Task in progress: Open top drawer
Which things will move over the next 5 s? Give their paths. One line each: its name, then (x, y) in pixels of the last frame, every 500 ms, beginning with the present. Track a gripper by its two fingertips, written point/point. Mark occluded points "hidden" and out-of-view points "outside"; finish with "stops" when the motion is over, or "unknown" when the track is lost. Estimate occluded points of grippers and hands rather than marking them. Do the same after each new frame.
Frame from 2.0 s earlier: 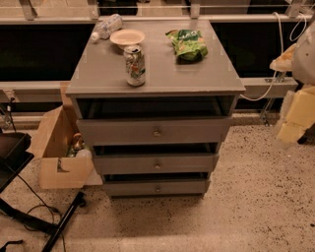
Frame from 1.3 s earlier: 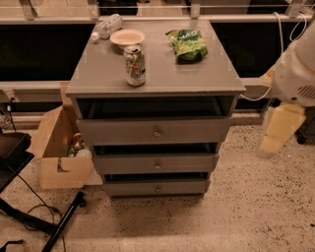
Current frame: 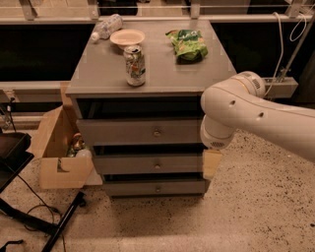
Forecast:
robot gripper with yellow fingers: (207, 179)/(210, 137) (205, 168)/(207, 130) (202, 156)/(205, 122) (200, 149)/(203, 118) (201, 152)/(203, 121) (199, 149)/(202, 120) (199, 146)/(202, 118) (197, 150)/(200, 121) (194, 153)/(198, 125) (192, 151)/(195, 130) (191, 140)/(194, 134)

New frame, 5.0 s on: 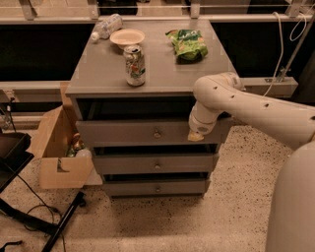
robot gripper with yellow fingers: (191, 140)/(194, 134) (191, 139)/(193, 134) (191, 139)/(193, 134) (191, 139)/(193, 134) (191, 139)/(193, 134) (191, 139)/(193, 134) (191, 139)/(193, 134) (191, 146)/(193, 130) (191, 153)/(194, 127) (192, 156)/(194, 126) (193, 158)/(195, 125)

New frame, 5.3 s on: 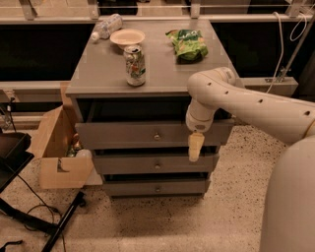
gray drawer with round knob: (155, 125) (155, 125) (155, 126) (155, 128) (155, 128) (155, 132) (155, 134) (155, 135) (155, 139) stops
robot gripper with yellow fingers: (193, 160)/(195, 125) (194, 154)/(194, 129) (194, 146)/(194, 132) (193, 140)/(193, 134) (193, 139)/(193, 133) (196, 144)/(196, 136) (198, 147)/(198, 139) (199, 149)/(199, 141) (208, 149)/(208, 144) (216, 156)/(216, 150) (218, 160)/(218, 153)

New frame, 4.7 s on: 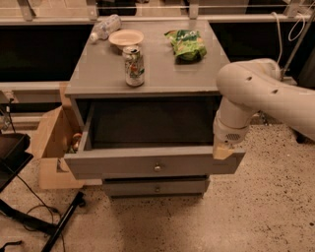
gray drawer with round knob: (155, 140) (155, 140) (155, 140) (155, 140) (155, 140) (155, 140) (155, 140) (155, 142) (155, 147) (156, 153) (157, 154)
robot gripper with yellow fingers: (219, 158)/(219, 153) (218, 161)/(217, 153) (216, 163)/(216, 153) (218, 172)/(217, 145) (220, 180)/(219, 138) (215, 182)/(213, 140) (215, 182)/(213, 141) (211, 181)/(211, 154) (214, 175)/(213, 166) (221, 183)/(219, 170) (233, 183)/(232, 175)

